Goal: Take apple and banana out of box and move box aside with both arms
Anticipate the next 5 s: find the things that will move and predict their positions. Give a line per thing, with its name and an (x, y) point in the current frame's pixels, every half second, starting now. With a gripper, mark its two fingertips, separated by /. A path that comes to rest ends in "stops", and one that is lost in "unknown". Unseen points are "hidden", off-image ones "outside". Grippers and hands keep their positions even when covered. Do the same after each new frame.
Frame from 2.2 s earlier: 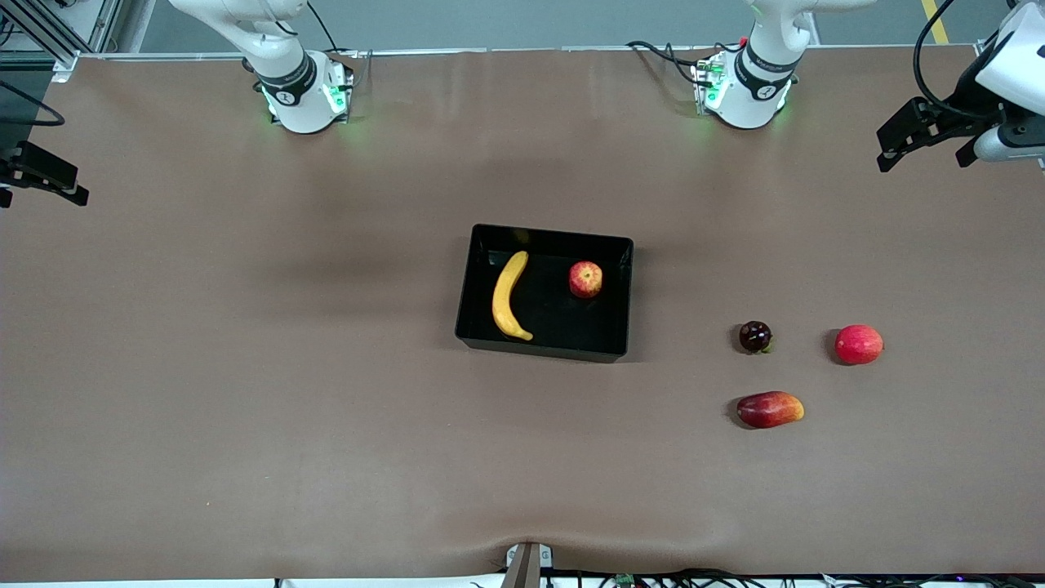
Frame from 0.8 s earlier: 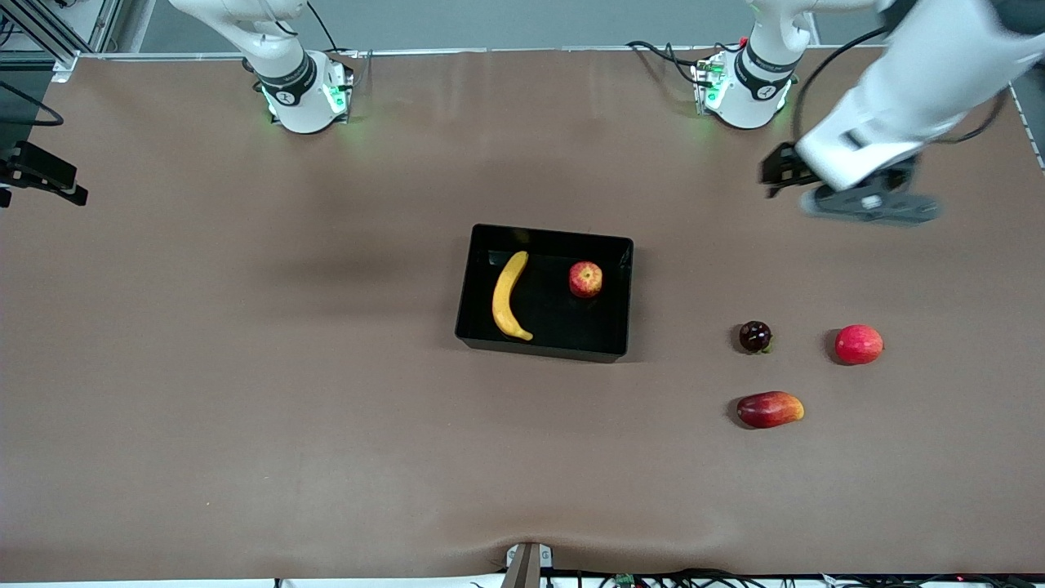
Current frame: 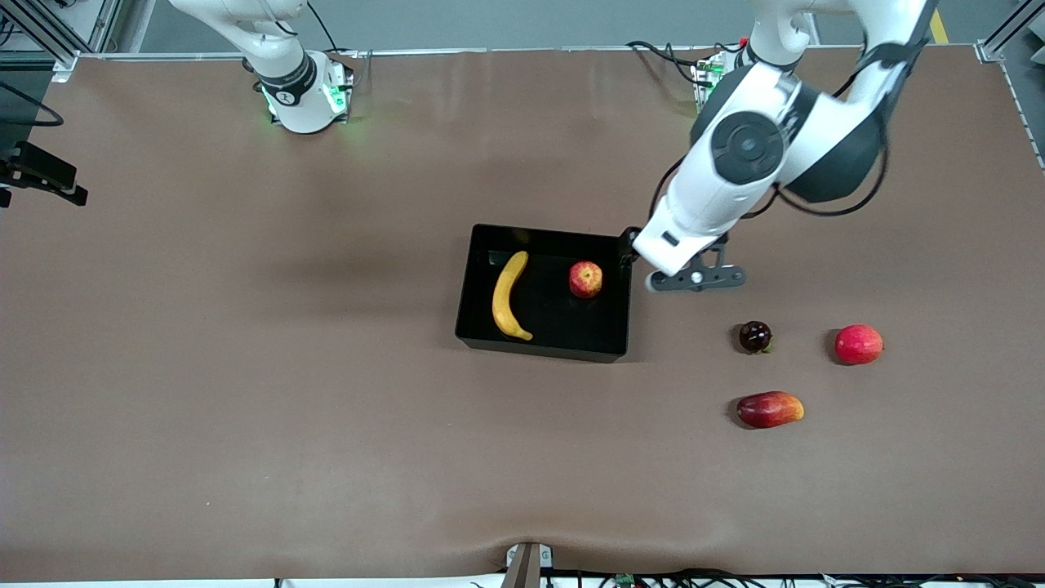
red-yellow apple: (586, 279) hidden hidden hidden hidden (601, 289) (665, 320) (723, 336) (781, 353) (806, 364) (803, 367)
robot's left gripper: (631, 257)/(684, 254) (590, 274)/(637, 265) (570, 285)/(611, 272) (565, 284)/(606, 272) (567, 287)/(597, 277) (573, 298)/(606, 287) (659, 322)/(698, 311) (759, 345)/(798, 334) (794, 363)/(829, 354) (795, 372)/(828, 364) (788, 375)/(824, 365)

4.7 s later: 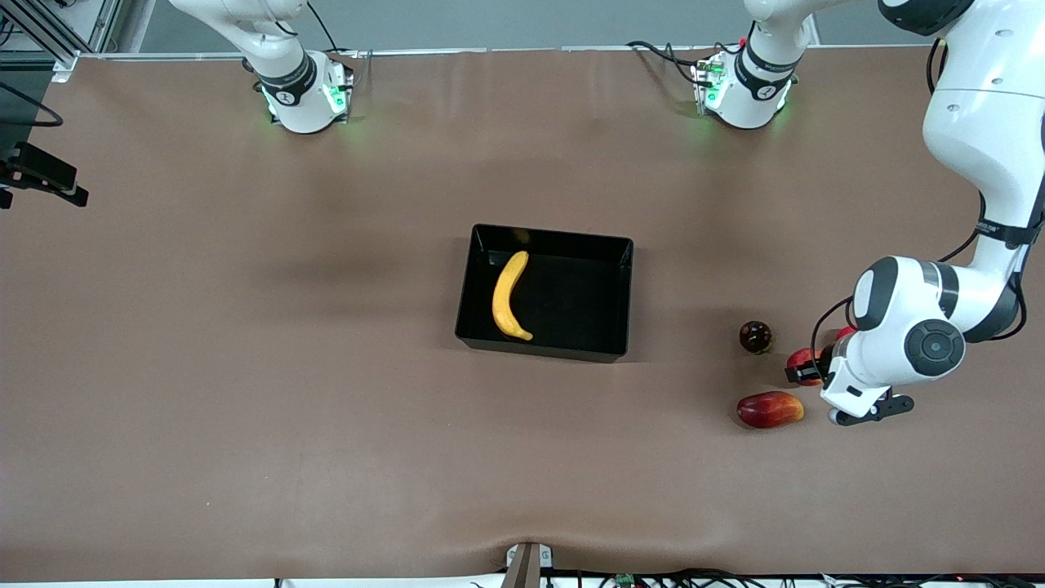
yellow banana: (508, 297) (508, 297) (508, 297) (508, 297) (508, 297) (508, 297) (509, 300) (510, 303) (531, 314) (614, 352) (701, 388)
robot's left gripper: (793, 373)/(826, 364) (785, 379)/(829, 369) (738, 362)/(789, 357) (619, 316)/(670, 316) (525, 272)/(572, 274) (497, 292)/(541, 292) (487, 299)/(529, 299) (496, 304)/(518, 303) (498, 312)/(516, 312) (567, 331)/(588, 332) (689, 375)/(710, 380)
robot's right gripper: (12, 202)/(83, 200) (11, 202)/(82, 200) (11, 201)/(82, 200) (11, 201)/(82, 200) (11, 201)/(82, 200) (10, 201)/(81, 200) (9, 201)/(80, 200) (12, 203)/(82, 202) (23, 208)/(92, 206) (82, 225)/(141, 219) (174, 263)/(225, 256)

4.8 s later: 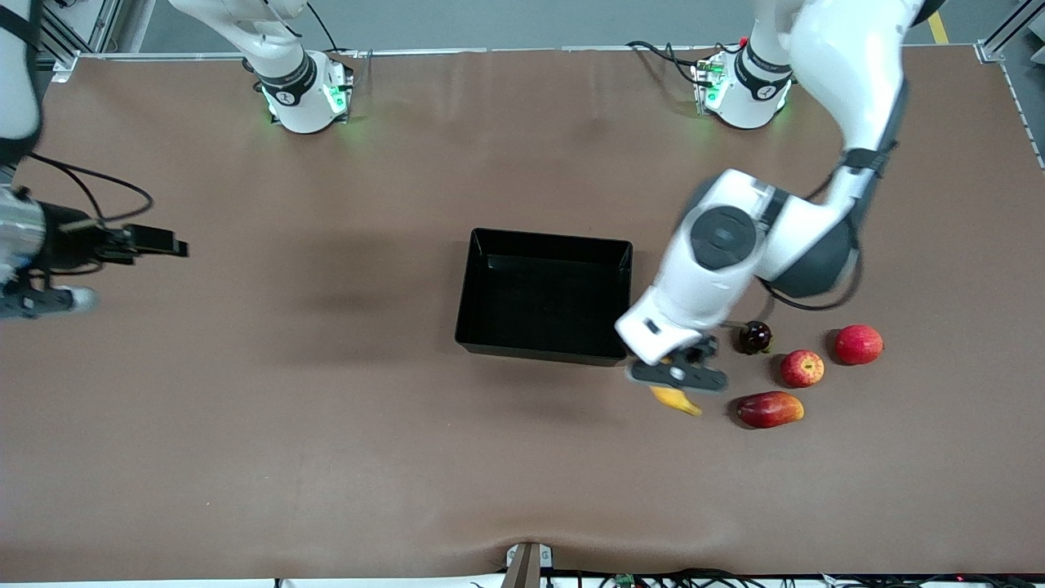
yellow banana: (665, 374) (756, 410) (823, 435) (847, 442) (846, 435) (841, 426) stops
black box: (544, 297) (544, 297) (544, 297) (544, 297) (543, 297) (532, 304) (448, 320) (329, 318) (256, 306) (242, 307) (242, 307)
robot's left gripper: (641, 360)/(663, 363) (754, 394)/(774, 401) (811, 417)/(829, 427) (833, 427)/(849, 440) (829, 421)/(845, 433) (813, 410)/(838, 429) (824, 402)/(869, 431) (864, 376)/(923, 394) (899, 338)/(966, 342) (923, 285)/(998, 287) (903, 209)/(977, 207)
robot's right gripper: (133, 256)/(183, 248) (274, 261)/(327, 256) (393, 277)/(442, 275) (435, 294)/(480, 294) (456, 295)/(470, 296) (461, 301)/(464, 301) (376, 321)/(379, 321) (226, 324)/(229, 324) (174, 315)/(176, 315) (162, 317)/(168, 317) (132, 332)/(171, 327)

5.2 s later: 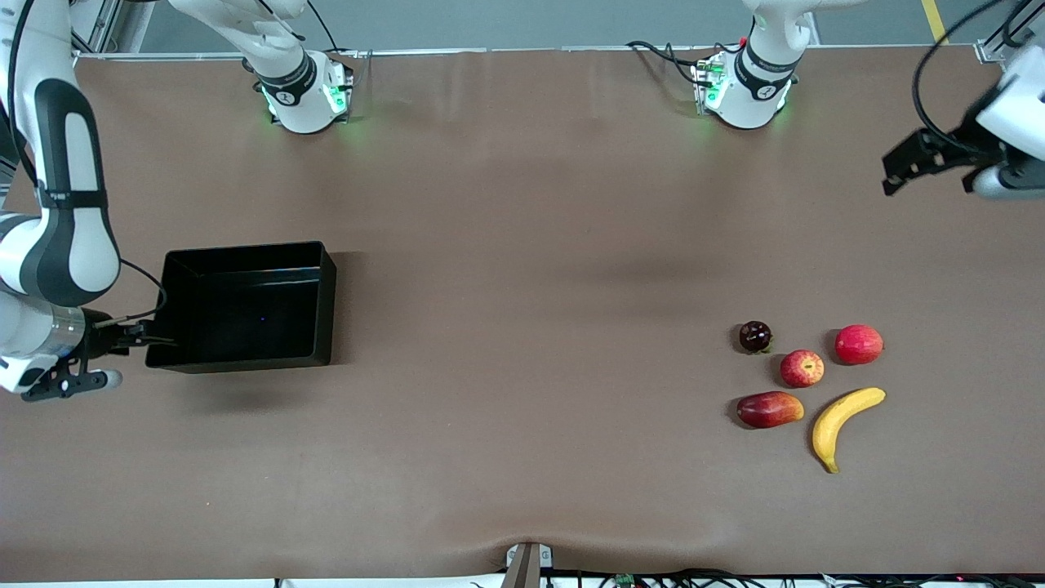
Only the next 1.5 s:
robot's left gripper: (886, 191)/(958, 188) (889, 170)/(962, 166) (899, 152)/(974, 148) (901, 146)/(977, 142)
robot's right gripper: (126, 350)/(174, 340) (87, 350)/(152, 327) (55, 263)/(124, 253) (66, 212)/(132, 204)

